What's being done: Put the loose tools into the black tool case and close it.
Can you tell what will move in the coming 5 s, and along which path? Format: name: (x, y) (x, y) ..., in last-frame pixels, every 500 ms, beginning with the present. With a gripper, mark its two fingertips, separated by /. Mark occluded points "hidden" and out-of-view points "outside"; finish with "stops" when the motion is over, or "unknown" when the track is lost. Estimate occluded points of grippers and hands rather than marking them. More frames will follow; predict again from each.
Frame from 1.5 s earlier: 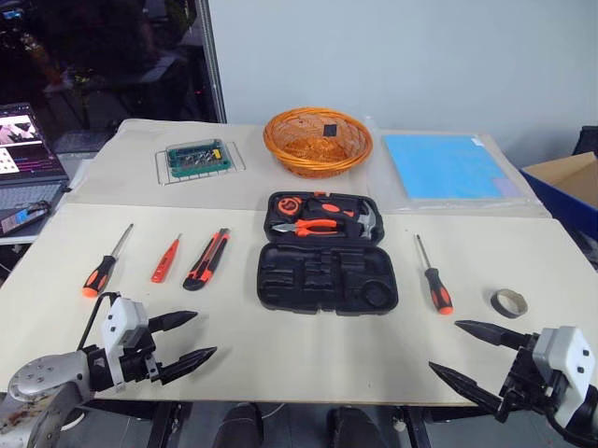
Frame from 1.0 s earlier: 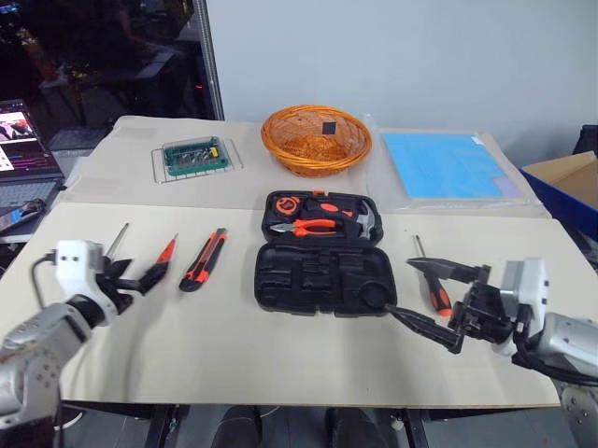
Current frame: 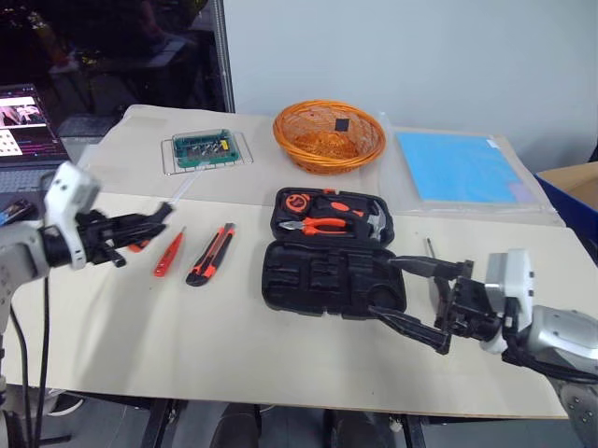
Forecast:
black and orange screwdriver: (161, 214) (228, 231) (296, 249) (309, 253) (305, 254) (304, 254) (308, 255) (306, 253) (308, 253) (308, 255) (308, 261)
black and orange screwdriver: (445, 285) (444, 284) (443, 284) (443, 284) (435, 281) (436, 282) (442, 284) (410, 264) (351, 256) (352, 269) (355, 275)
left gripper: (164, 215)/(167, 226) (222, 228)/(223, 239) (280, 242)/(279, 253) (311, 227)/(311, 239) (315, 245)/(315, 252) (322, 252)/(324, 265) (329, 265)/(335, 303) (288, 265)/(301, 302) (248, 280)/(260, 316) stops
right gripper: (388, 260)/(368, 308) (419, 262)/(390, 305) (450, 264)/(411, 303) (456, 266)/(416, 303) (451, 259)/(411, 292) (468, 266)/(428, 278) (450, 279)/(433, 288) (419, 259)/(410, 267) (365, 250)/(363, 261) (364, 259)/(362, 273) (360, 256)/(357, 276)

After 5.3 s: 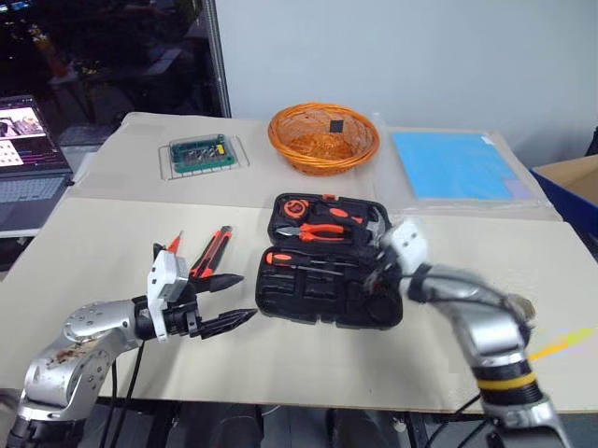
orange voltage tester pen: (167, 258) (166, 258) (166, 258) (196, 240) (289, 271) (305, 277) (302, 279) stops
left gripper: (244, 277)/(258, 311) (199, 255)/(226, 273) (165, 258)/(185, 262) (191, 239)/(201, 246) (276, 266)/(279, 276) (292, 272)/(292, 284) (287, 266)/(287, 276) (294, 262)/(295, 269) (306, 271)/(308, 275) (298, 270)/(299, 276) (227, 257)/(246, 258)
right gripper: (353, 252)/(349, 273) (341, 245)/(338, 276) (349, 239)/(335, 284) (361, 248)/(343, 296) (422, 276)/(396, 326) (432, 285)/(403, 334) (429, 283)/(401, 334) (425, 281)/(398, 331) (423, 281)/(396, 329) (438, 278)/(407, 318) (416, 264)/(390, 311)

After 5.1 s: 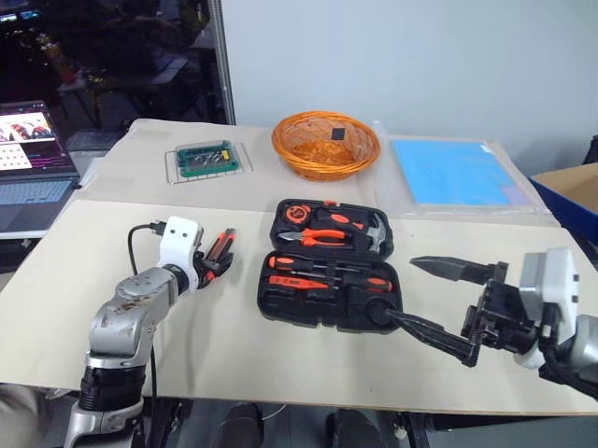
orange and black utility knife: (214, 259) (228, 259) (276, 284) (312, 308) stops
left gripper: (210, 256)/(233, 256) (221, 259)/(240, 265) (261, 281)/(274, 295) (292, 295)/(302, 320) (299, 277)/(299, 289) (313, 305)/(315, 312) (314, 276)/(315, 282) (282, 273)/(286, 285) (265, 291)/(267, 298) (264, 297)/(266, 302) (264, 301)/(265, 304)
right gripper: (409, 261)/(385, 311) (408, 266)/(384, 314) (437, 291)/(412, 342) (457, 308)/(432, 362) (447, 301)/(421, 354) (440, 297)/(417, 351) (431, 293)/(408, 346) (435, 290)/(409, 336) (437, 290)/(409, 332) (435, 293)/(406, 336) (434, 296)/(404, 338)

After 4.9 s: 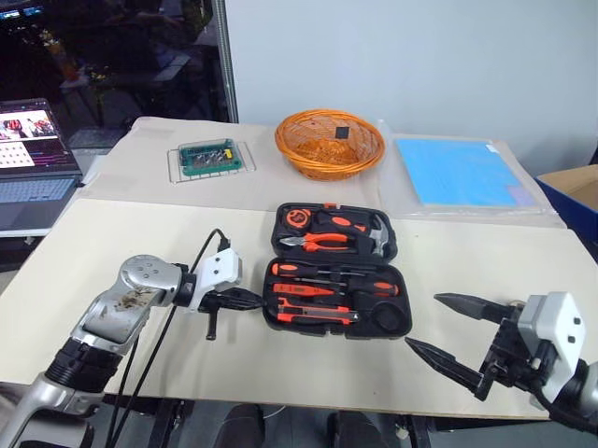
black tool case: (336, 272) (338, 272) (338, 272) (338, 272) (339, 272) (339, 272) (340, 271) (346, 269) (352, 268) stops
black and orange screwdriver: (312, 271) (313, 271) (314, 271) (314, 271) (315, 271) (315, 271) (316, 270) (321, 269) (326, 268) stops
black and orange screwdriver: (356, 286) (357, 286) (358, 286) (358, 286) (359, 286) (359, 286) (360, 286) (365, 283) (369, 281) (371, 280) hidden
orange voltage tester pen: (306, 290) (307, 290) (307, 290) (307, 290) (309, 290) (308, 289) (309, 288) (315, 287) (320, 287) (322, 288) hidden
orange and black utility knife: (313, 313) (314, 313) (315, 313) (315, 313) (317, 313) (317, 312) (319, 312) (327, 311) (335, 310) (339, 310) hidden
left gripper: (263, 301)/(264, 304) (265, 301)/(265, 304) (269, 298)/(269, 302) (276, 301)/(276, 306) (286, 307)/(285, 313) (286, 305)/(285, 311) (286, 302)/(286, 308) (295, 302)/(295, 307) (303, 304)/(301, 310) (320, 280)/(320, 301) (385, 277)/(400, 323)
right gripper: (434, 296)/(405, 338) (434, 295)/(404, 337) (433, 294)/(403, 335) (432, 294)/(401, 336) (431, 297)/(399, 339) (431, 297)/(398, 339) (431, 296)/(396, 336) (431, 296)/(397, 336) (429, 293)/(397, 334) (449, 294)/(415, 327) (486, 302)/(456, 321)

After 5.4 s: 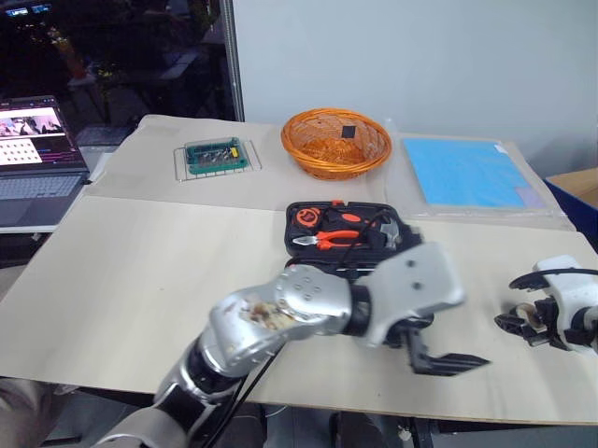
black tool case: (355, 267) (354, 266) (353, 266) (352, 265) (350, 264) (351, 265) (344, 267) (328, 274) (317, 282) stops
black and orange screwdriver: (329, 270) (328, 269) (328, 269) (327, 268) (324, 267) (325, 267) (318, 268) (302, 273) (292, 280) stops
black and orange screwdriver: hidden (372, 279) (371, 279) (370, 278) (368, 277) (368, 277) (361, 280) (346, 287) (336, 297) stops
orange voltage tester pen: hidden (325, 288) (324, 287) (323, 287) (320, 287) (321, 286) (314, 287) (296, 293) (284, 301) stops
orange and black utility knife: hidden hidden hidden (340, 309) (338, 309) (338, 308) (329, 310) (309, 318) (296, 327) stops
roll of black tape: (526, 317) hidden hidden (403, 292) (410, 302) (407, 306) (399, 310) (381, 321) (370, 331) stops
left gripper: (458, 295)/(491, 362) (458, 306)/(476, 370) (371, 297)/(378, 355) (283, 288)/(280, 341) (283, 288)/(281, 339) (281, 273)/(284, 309) (272, 257)/(277, 269) (258, 262)/(258, 267) (235, 241)/(245, 245) (248, 234)/(253, 240) (262, 228)/(262, 234)
right gripper: (516, 311)/(495, 319) (485, 304)/(467, 314) (444, 295)/(430, 307) (404, 287)/(392, 301) (411, 298)/(403, 313) (421, 277)/(415, 287) (422, 251)/(418, 255) (399, 268)/(394, 275) (420, 237)/(401, 246) (402, 237)/(391, 245) (384, 237)/(381, 244)

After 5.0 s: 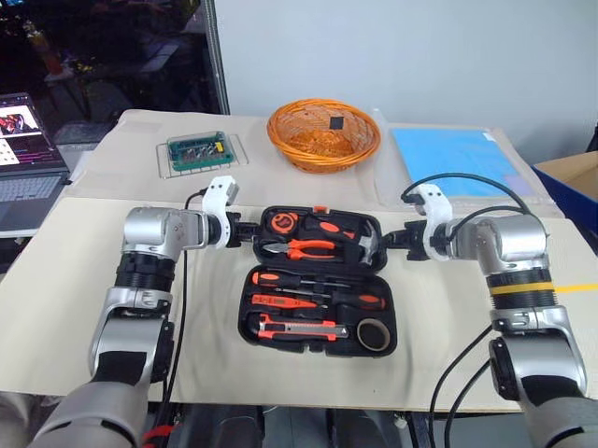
black tool case: (319, 282) (324, 244) (322, 246) (313, 262) (315, 249) (318, 236) (318, 231) stops
black and orange screwdriver: (292, 281) (299, 252) (303, 240) hidden hidden hidden hidden hidden hidden hidden hidden
black and orange screwdriver: (339, 299) (340, 266) (341, 256) hidden hidden hidden hidden hidden hidden hidden hidden
orange voltage tester pen: (285, 302) (291, 270) (292, 256) hidden hidden hidden hidden hidden hidden hidden hidden
orange and black utility knife: (298, 329) (302, 292) (300, 277) hidden hidden hidden hidden hidden hidden hidden hidden
roll of black tape: (373, 335) (372, 299) (368, 288) hidden hidden hidden hidden hidden hidden hidden hidden
left gripper: (262, 228)/(262, 234) (262, 203)/(263, 209) (240, 215)/(243, 225) (226, 249)/(229, 276) (253, 242)/(257, 272) (280, 235)/(286, 267) (291, 232)/(297, 265) stops
right gripper: (384, 237)/(381, 244) (394, 215)/(392, 221) (414, 251)/(409, 258) (393, 303)/(391, 307) (374, 275)/(371, 279) (356, 247)/(352, 251) (344, 245)/(341, 250) (339, 261)/(334, 265) (341, 262)/(330, 267) (328, 262)/(323, 265) (329, 260)/(324, 262)

